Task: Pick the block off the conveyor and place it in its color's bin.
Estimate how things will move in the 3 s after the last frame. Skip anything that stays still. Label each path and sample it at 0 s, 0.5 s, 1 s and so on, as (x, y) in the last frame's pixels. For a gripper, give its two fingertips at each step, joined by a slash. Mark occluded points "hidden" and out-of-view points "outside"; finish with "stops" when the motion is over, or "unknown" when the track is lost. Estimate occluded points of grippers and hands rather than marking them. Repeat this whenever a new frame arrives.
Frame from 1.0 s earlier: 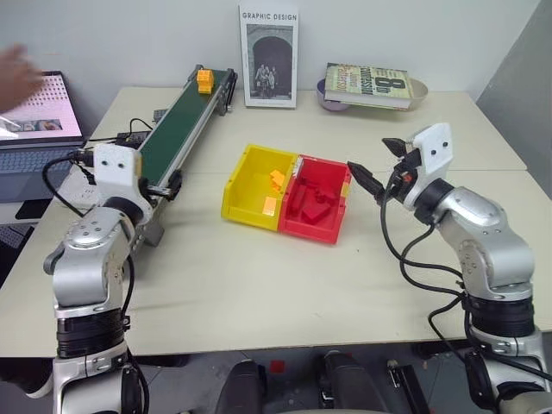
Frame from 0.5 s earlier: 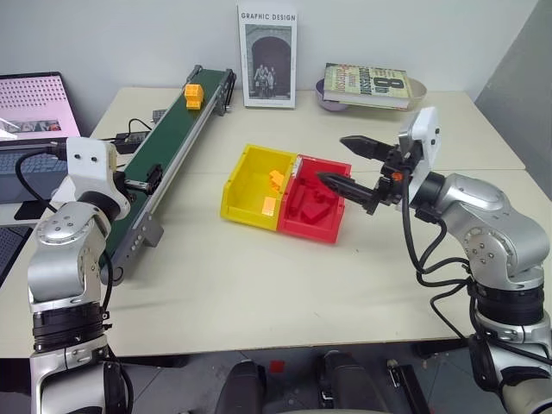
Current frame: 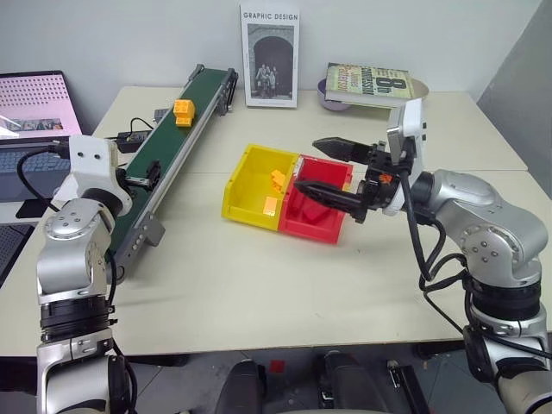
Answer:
orange-yellow toy block: (184, 112) (169, 135) (154, 157) (140, 172) (129, 163) (221, 160) (261, 158)
left gripper: (157, 161)/(109, 156) (160, 166)/(115, 160) (164, 170)/(121, 165) (160, 170)/(125, 166) (145, 157)/(118, 155) (239, 158)/(217, 151) (279, 157)/(260, 148)
right gripper: (293, 184)/(312, 143) (291, 190)/(309, 147) (288, 196)/(305, 150) (287, 198)/(304, 152) (290, 194)/(308, 150) (301, 194)/(326, 153) (306, 198)/(333, 156)

